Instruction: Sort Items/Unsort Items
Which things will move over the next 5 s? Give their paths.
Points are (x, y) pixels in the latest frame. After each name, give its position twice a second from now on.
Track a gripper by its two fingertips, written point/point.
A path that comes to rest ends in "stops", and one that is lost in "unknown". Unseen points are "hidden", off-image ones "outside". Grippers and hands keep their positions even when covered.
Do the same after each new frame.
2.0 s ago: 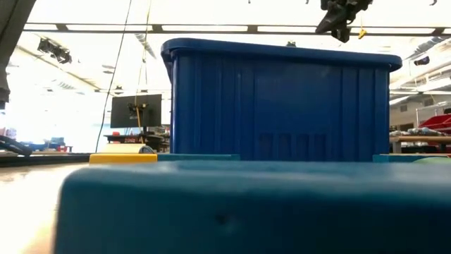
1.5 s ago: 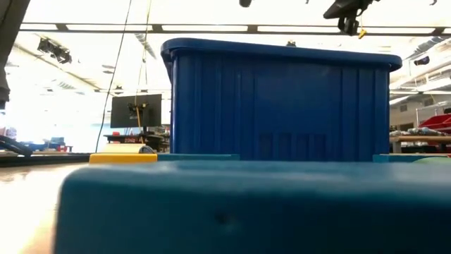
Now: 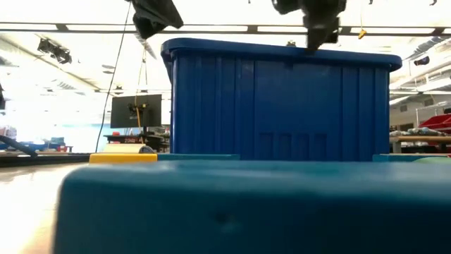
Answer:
large blue plastic bin: (280, 108) (267, 110) (264, 110) (253, 111) (229, 111) (214, 111) (214, 111) (207, 109) stops
robot's left gripper: (181, 23)/(181, 23) (188, 21)/(188, 21) (166, 2)/(166, 2) (168, 58)/(168, 58) (157, 63)/(157, 63) (175, 7)/(175, 7) (173, 27)/(173, 27) (170, 25)/(170, 25) (154, 42)/(154, 42) (120, 71)/(120, 71) (143, 43)/(143, 43)
robot's right gripper: (310, 51)/(310, 51) (242, 42)/(242, 42) (346, 38)/(346, 39) (377, 77)/(377, 77) (311, 37)/(311, 37) (284, 24)/(284, 24) (333, 54)/(333, 54) (277, 52)/(277, 52) (259, 42)/(259, 42) (291, 46)/(291, 46) (301, 66)/(302, 66)

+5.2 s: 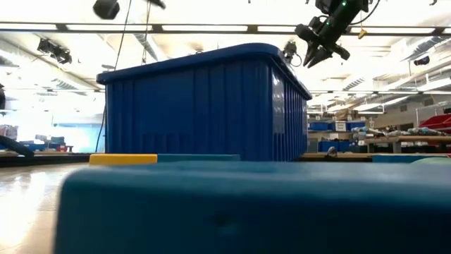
large blue plastic bin: (206, 109) (206, 109) (202, 107) (198, 104) (205, 100) (219, 97) (223, 97) (221, 100) (219, 102) (233, 92) (246, 83)
robot's left gripper: (166, 10)/(166, 10) (184, 22)/(188, 16) (130, 49)/(131, 48) (124, 72)/(125, 72) (120, 76)/(120, 76) (136, 72)/(136, 72) (126, 54)/(126, 54) (85, 72)/(85, 72) (106, 93)/(107, 93) (124, 92)/(124, 92) (137, 78)/(137, 78)
robot's right gripper: (303, 67)/(307, 69) (305, 86)/(310, 88) (304, 100)/(304, 100) (302, 96)/(302, 97) (322, 82)/(322, 82) (318, 58)/(319, 58) (309, 75)/(313, 76) (316, 97)/(316, 97) (310, 103)/(310, 104) (322, 90)/(322, 90) (329, 76)/(329, 76)

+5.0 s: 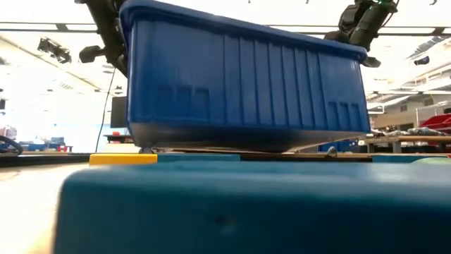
large blue plastic bin: (246, 83) (239, 116) (239, 119) (242, 121) stops
robot's left gripper: (137, 78)/(137, 78) (144, 87)/(144, 87) (153, 89)/(153, 89) (151, 89)/(151, 89) (155, 69)/(155, 69) (187, 10)/(187, 10) (158, 32)/(158, 32) (133, 73)/(133, 73) (152, 53)/(152, 53) (164, 30)/(165, 30) (164, 31)/(164, 31)
robot's right gripper: (329, 76)/(329, 76) (329, 94)/(329, 94) (331, 93)/(331, 93) (325, 82)/(329, 84) (301, 39)/(304, 44) (309, 22)/(309, 23) (310, 23)/(310, 23) (310, 29)/(310, 30) (290, 23)/(291, 25) (289, 52)/(297, 67) (289, 107)/(306, 121)

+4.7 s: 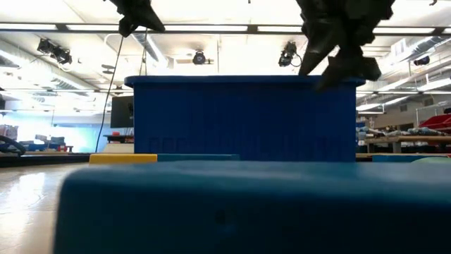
robot's left gripper: (165, 30)/(165, 30) (163, 32)/(163, 32) (163, 32)/(163, 32) (164, 32)/(164, 32) (172, 23)/(172, 23) (172, 29)/(172, 29) (174, 36)/(174, 36) (172, 39)/(172, 38) (168, 43)/(168, 42) stops
robot's right gripper: (302, 76)/(315, 91) (307, 146)/(327, 151) (310, 176)/(331, 176) (270, 111)/(280, 117) (274, 53)/(279, 56) (280, 33)/(289, 49) outside (392, 1)/(389, 6) (365, 69)/(342, 115) (412, 125)/(381, 148) (427, 179)/(396, 188)

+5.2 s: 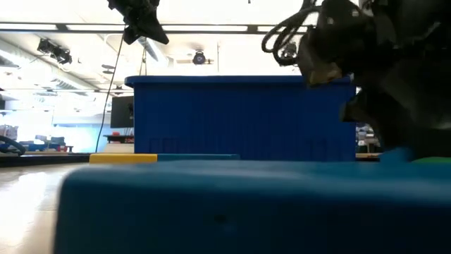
teal block: (413, 159) (283, 58) hidden hidden hidden hidden hidden hidden hidden hidden hidden
teal block: hidden hidden hidden hidden hidden hidden hidden (333, 121) (302, 81) (283, 58) hidden
robot's left gripper: (168, 43)/(168, 42) (170, 41)/(170, 40) (170, 41)/(170, 40) (169, 41)/(170, 41) (169, 42)/(169, 42) (167, 44)/(167, 44) (166, 46)/(166, 45) (166, 46)/(166, 45) (168, 41)/(168, 41) (171, 20)/(170, 18) (171, 28)/(160, 10)
robot's right gripper: (425, 170)/(404, 175) (283, 64)/(284, 67) (271, 72)/(281, 75) (284, 11)/(281, 40) outside/(355, 19) outside/(419, 160) outside/(421, 195) (337, 121)/(324, 123) (271, 54)/(275, 55) (266, 53)/(282, 62) (267, 50)/(281, 59)

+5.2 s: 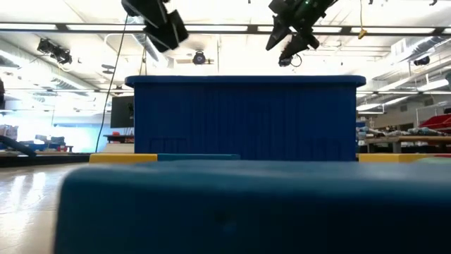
teal block: (198, 163) (198, 163) (198, 163) (202, 163) (160, 130) (157, 51) (211, 19) (260, 53) hidden hidden hidden
robot's left gripper: (175, 45)/(162, 24) (190, 79)/(171, 47) (200, 149)/(185, 137) (202, 182)/(186, 174) (156, 152)/(141, 150) (113, 50)/(99, 41) (224, 19)/(226, 12) (264, 53)/(266, 47) (261, 72)/(268, 61) (229, 54)/(229, 54) (227, 38)/(227, 37)
robot's right gripper: (267, 49)/(279, 59) (272, 52)/(282, 62) (272, 52)/(282, 62) (274, 54)/(283, 63) (272, 52)/(281, 61) (276, 37)/(281, 44) (277, 27)/(277, 27) (271, 5)/(271, 6) outside/(283, 3) outside outside

